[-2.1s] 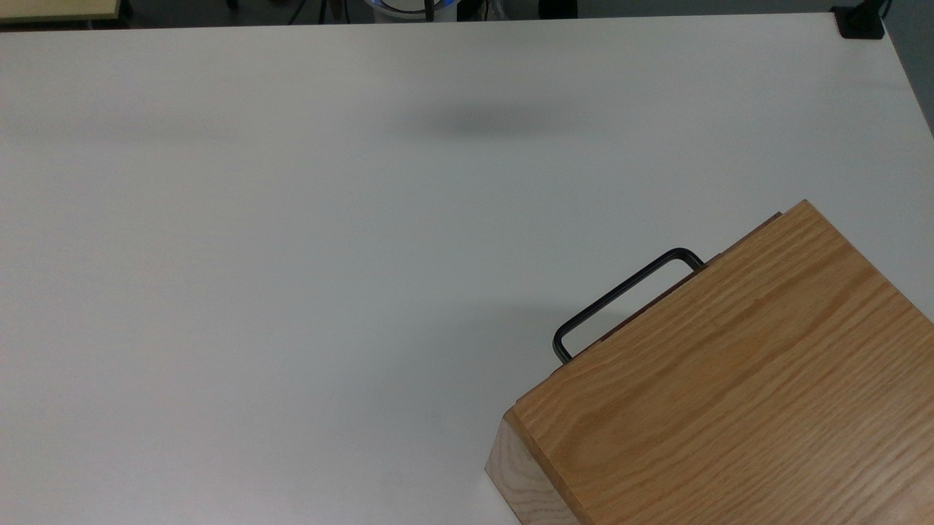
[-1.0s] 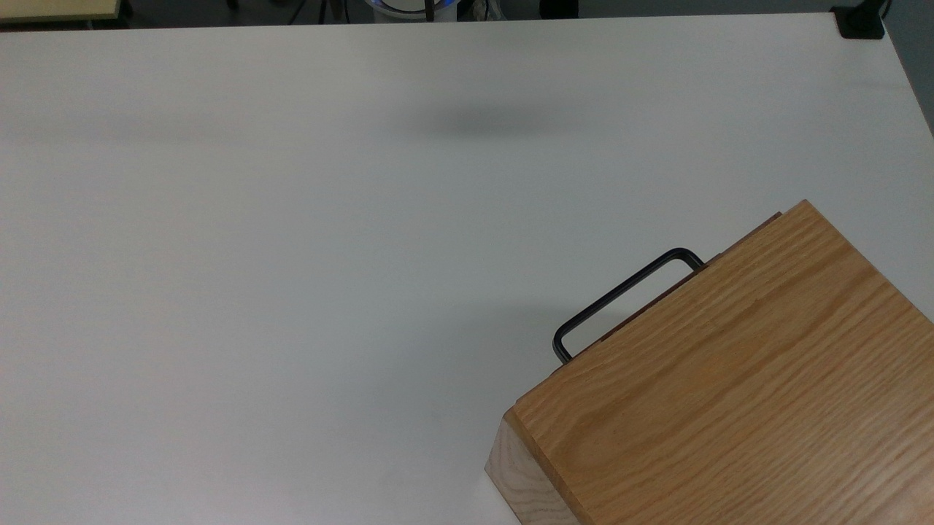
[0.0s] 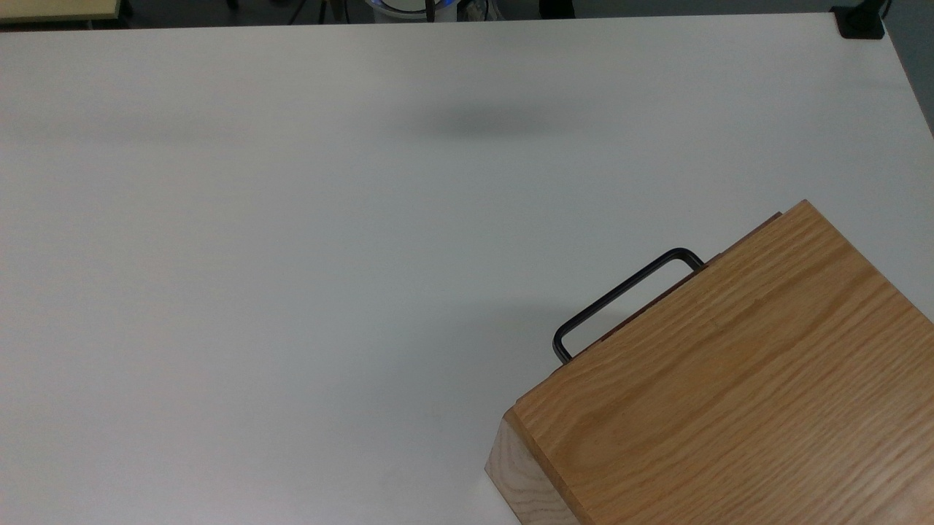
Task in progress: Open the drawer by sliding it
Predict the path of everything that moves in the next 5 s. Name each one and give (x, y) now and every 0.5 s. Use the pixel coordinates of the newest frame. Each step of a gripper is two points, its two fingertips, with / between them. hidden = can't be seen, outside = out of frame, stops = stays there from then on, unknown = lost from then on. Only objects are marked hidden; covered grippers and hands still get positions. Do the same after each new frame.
gripper: (344, 18)/(428, 19) (344, 18)/(428, 19) (346, 18)/(429, 20) (404, 57)/(482, 72) (488, 150)/(544, 173) (566, 221)/(618, 240) (586, 271)/(632, 288) (602, 286)/(626, 295) (600, 290)/(616, 296) (567, 263)/(582, 270) (550, 249)/(567, 257)

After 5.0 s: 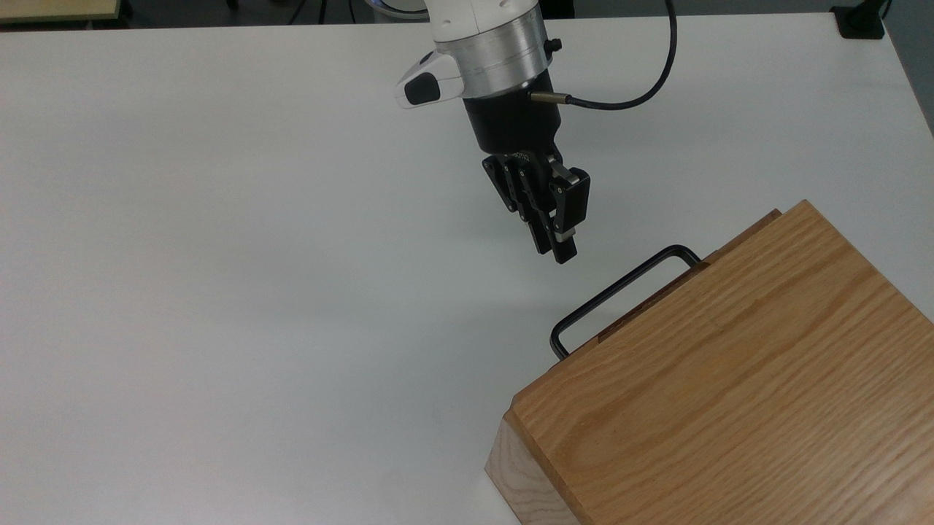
wooden drawer with black handle: (706, 407) (706, 407) (706, 407) (706, 407) (704, 405) (694, 394) (656, 352) (608, 298) (584, 273) (569, 256) (567, 253)
gripper: (550, 249)/(567, 257) (558, 252)/(588, 265) (568, 271)/(598, 282) (589, 293)/(617, 303) (598, 302)/(608, 305) (592, 294)/(602, 297) (559, 254)/(568, 258) (516, 204)/(525, 208) (491, 178)/(500, 183) (477, 164)/(486, 169) (429, 134)/(475, 163)

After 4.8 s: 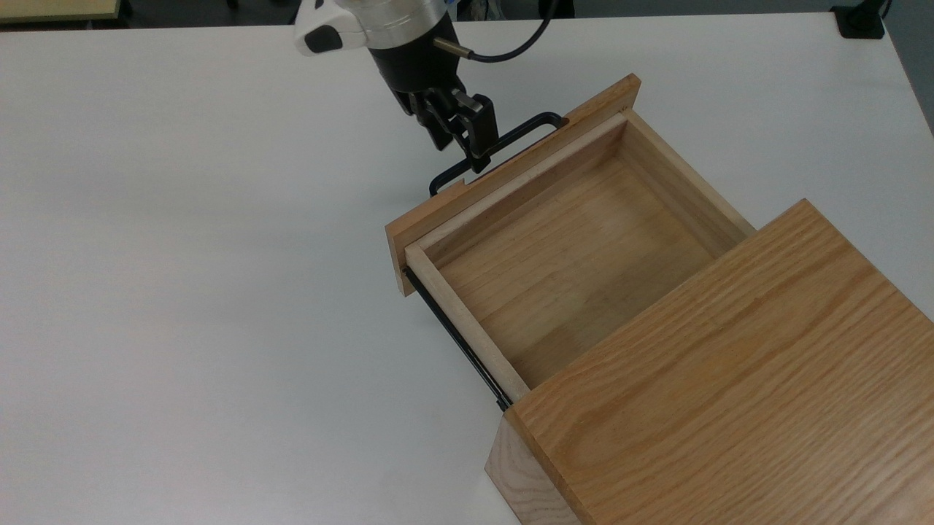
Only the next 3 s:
gripper: (448, 147)/(480, 166) (415, 108)/(468, 138) (358, 22)/(421, 49) (324, 20)/(407, 35) (296, 15)/(383, 23) outside/(386, 10) outside/(388, 10)

